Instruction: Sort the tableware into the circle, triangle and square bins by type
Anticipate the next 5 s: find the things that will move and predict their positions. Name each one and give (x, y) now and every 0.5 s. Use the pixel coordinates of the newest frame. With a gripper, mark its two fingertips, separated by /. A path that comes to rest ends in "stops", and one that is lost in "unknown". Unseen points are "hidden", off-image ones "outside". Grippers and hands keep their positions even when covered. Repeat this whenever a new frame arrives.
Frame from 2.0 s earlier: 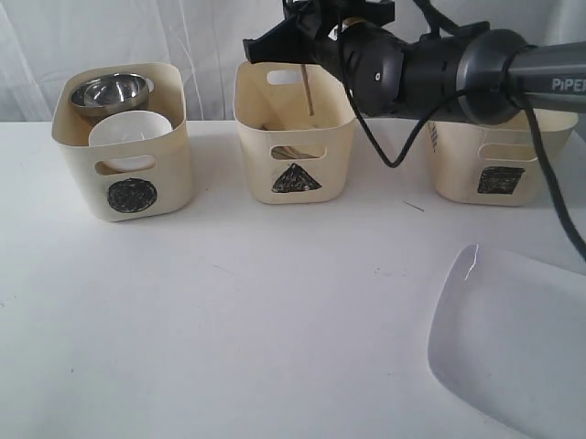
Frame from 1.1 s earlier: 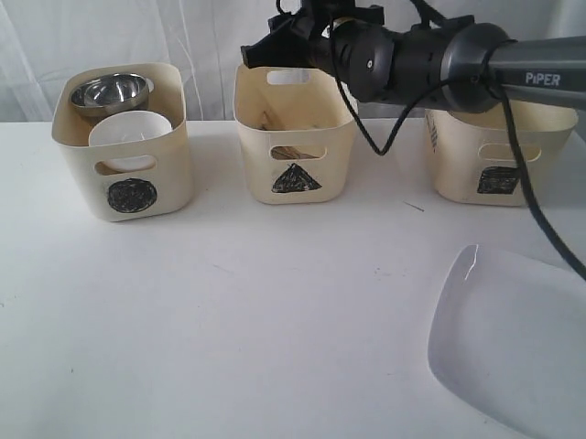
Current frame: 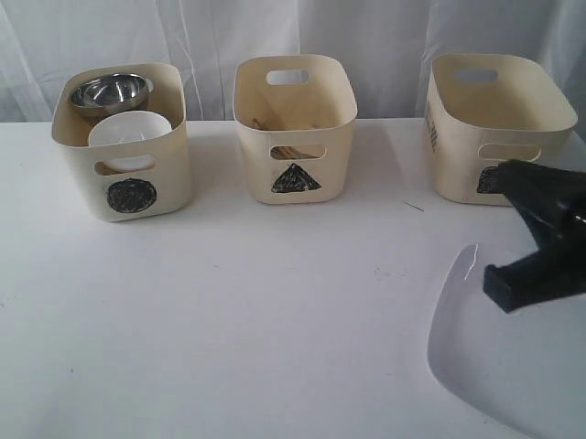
robot's right gripper: (503, 174)/(503, 174) outside outside outside outside outside outside outside outside outside outside

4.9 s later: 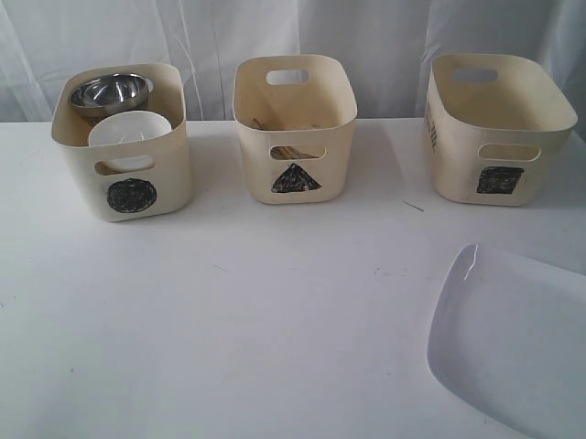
white square plate: (527, 340) (527, 340) (527, 340) (527, 340) (527, 340) (527, 340) (527, 340) (527, 338) (519, 333) (484, 319) (473, 271)
robot's right gripper: outside outside outside (508, 374)/(552, 330) (442, 418)/(480, 369) (434, 413)/(463, 363) (436, 402)/(458, 353) (444, 389)/(461, 351) (434, 378)/(443, 365) (393, 307)/(398, 304) (381, 261)/(386, 258)

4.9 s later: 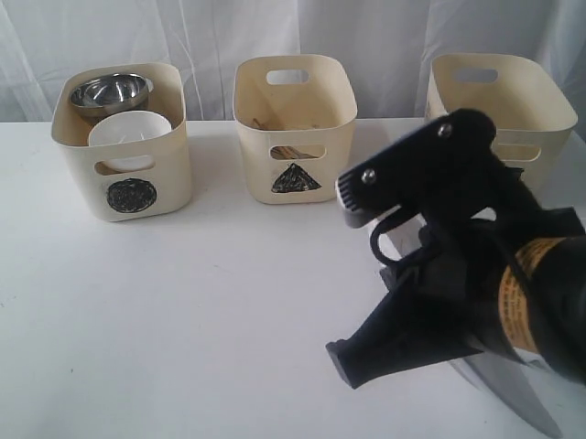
white square plate: (478, 297) (454, 168) (508, 108) (526, 73) (519, 55) (514, 42) (508, 49) (503, 55) (498, 61) (493, 65) (474, 87)
robot's right gripper: (394, 278)/(399, 275) (368, 164)/(373, 159) (434, 70)/(440, 66) (455, 14)/(462, 10) outside outside (432, 5)/(436, 3) outside (434, 4)/(437, 2) (434, 5)/(437, 3) (425, 2)/outside

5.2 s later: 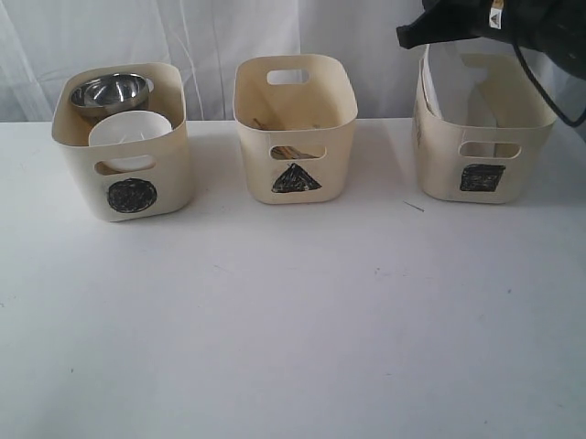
robot's right gripper: (425, 2)/outside outside (483, 19)/(494, 15) (546, 93)/(546, 93) outside outside outside outside outside stops

